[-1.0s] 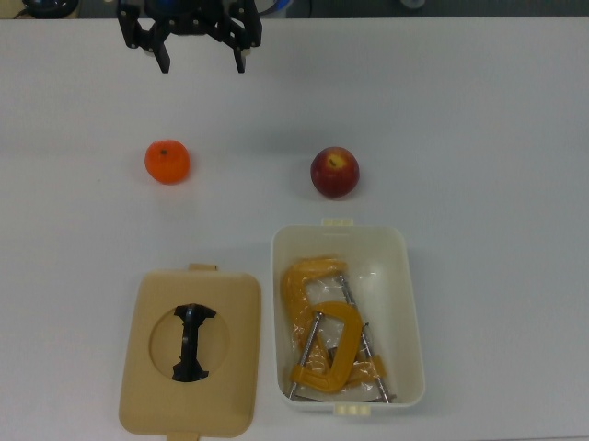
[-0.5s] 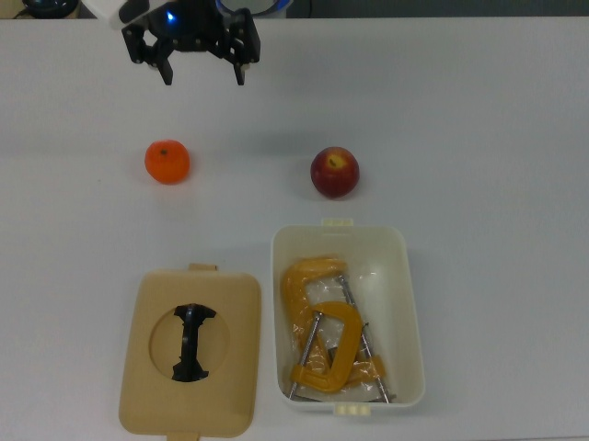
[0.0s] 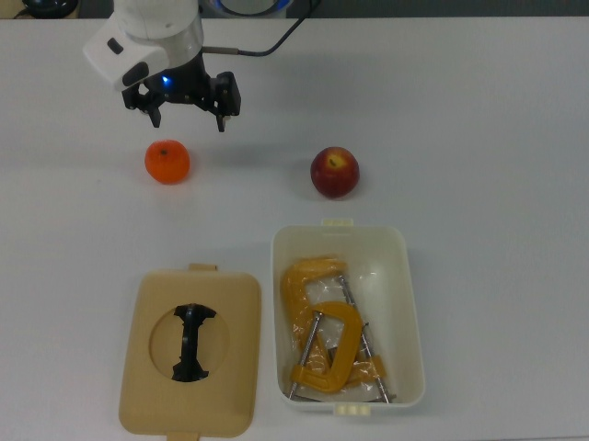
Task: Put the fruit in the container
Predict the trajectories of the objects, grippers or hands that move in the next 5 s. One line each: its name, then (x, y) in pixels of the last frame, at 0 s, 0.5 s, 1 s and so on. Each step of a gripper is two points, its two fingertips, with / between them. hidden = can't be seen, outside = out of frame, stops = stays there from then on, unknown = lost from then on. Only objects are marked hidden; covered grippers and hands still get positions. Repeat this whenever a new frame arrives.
orange: (168, 162) (168, 162) (162, 162) (160, 164) (197, 173) (297, 225) (315, 277) stops
red apple: (335, 172) (335, 172) (335, 172) (335, 172) (335, 172) (335, 172) hidden (335, 172) (335, 172) (337, 176) (335, 184)
gripper: (160, 124)/(220, 128) (142, 146)/(196, 152) (132, 157)/(184, 163) (136, 166)/(178, 174) (173, 169)/(221, 181) (278, 222)/(324, 242) (296, 238)/(350, 267) (290, 147)/(348, 160) (316, 143)/(367, 151) (311, 174)/(358, 184) (318, 185)/(365, 196)

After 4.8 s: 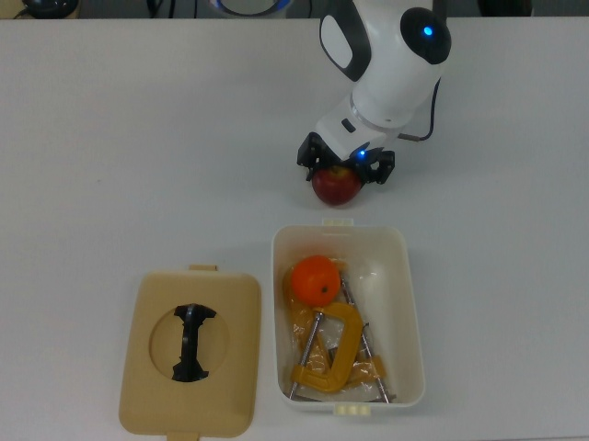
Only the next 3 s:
red apple: (336, 180) (334, 188) (316, 230) (303, 258) stops
gripper: (312, 178)/(355, 188) (316, 185)/(368, 200) (295, 211)/(348, 234) (288, 223)/(344, 252) (253, 112)/(318, 120) (205, 69)/(273, 70) (199, 65)/(268, 67)

